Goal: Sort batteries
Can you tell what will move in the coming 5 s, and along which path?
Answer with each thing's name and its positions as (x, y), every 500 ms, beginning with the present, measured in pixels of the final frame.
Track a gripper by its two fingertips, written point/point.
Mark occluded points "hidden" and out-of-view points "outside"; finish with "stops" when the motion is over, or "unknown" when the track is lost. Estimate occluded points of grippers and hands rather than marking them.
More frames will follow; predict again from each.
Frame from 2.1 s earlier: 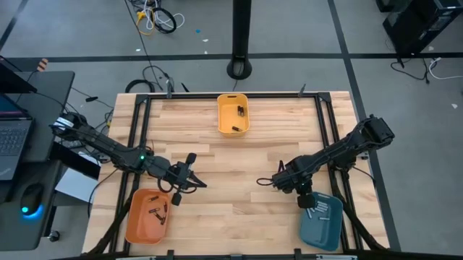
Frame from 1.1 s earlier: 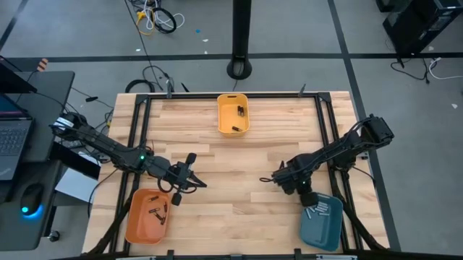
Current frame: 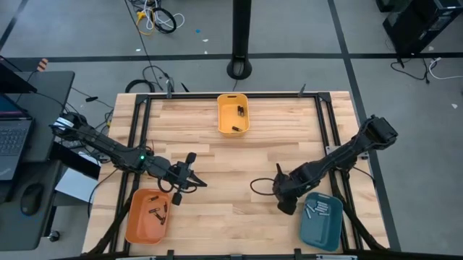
robot's left gripper: (207, 186)/(206, 186) (207, 186)/(206, 186) (207, 186)/(206, 186) (207, 183)/(207, 183) (208, 172)/(208, 172) (210, 161)/(209, 164) (225, 159)/(225, 168) (231, 155)/(231, 165) (236, 162)/(236, 167) (237, 164)/(237, 165) (229, 162)/(229, 164)
robot's right gripper: (288, 201)/(290, 195) (285, 203)/(289, 197) (288, 206)/(291, 201) (285, 203)/(286, 202) (257, 188)/(257, 187) (232, 165)/(232, 163) (230, 160)/(230, 159) (230, 161)/(230, 160) (230, 161)/(230, 160) (230, 161)/(230, 159) (237, 157)/(238, 149)

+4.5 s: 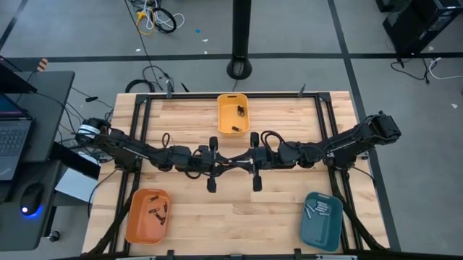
black and copper battery: (230, 162) hidden hidden hidden hidden hidden hidden (151, 201) stops
teal plastic bin: (321, 221) (321, 221) (321, 221) (321, 221) (321, 221) (321, 220) (320, 217) (319, 214) (318, 212) stops
robot's left gripper: (237, 164)/(237, 165) (229, 162)/(229, 164) (188, 184)/(187, 185) (154, 205)/(154, 207) (152, 209)/(152, 212) (150, 211)/(149, 215) (180, 203)/(180, 204) (189, 195)/(189, 195) (193, 189)/(193, 189) (209, 173)/(208, 173) (211, 157)/(211, 157)
robot's right gripper: (230, 161)/(230, 159) (237, 157)/(238, 149) (247, 159)/(247, 158) (247, 164)/(247, 164) (248, 166)/(248, 165) (265, 177)/(265, 177) (309, 202)/(309, 202) (314, 193)/(314, 192) (307, 186)/(307, 185) (290, 186)/(290, 186) (258, 176)/(258, 176)

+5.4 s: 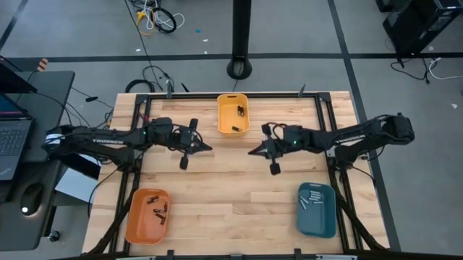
robot's left gripper: (212, 149)/(212, 150) (207, 137)/(207, 137) (196, 134)/(196, 134) (189, 136)/(189, 136) (181, 140)/(181, 141) (182, 145)/(182, 145) (181, 141)/(181, 141) (180, 138)/(181, 138) stops
robot's right gripper: (249, 156)/(249, 156) (261, 146)/(261, 145) (276, 142)/(276, 142) (279, 145)/(279, 145) (287, 147)/(287, 146) (289, 148)/(289, 148) (289, 148)/(289, 148) (289, 134)/(289, 134) stops

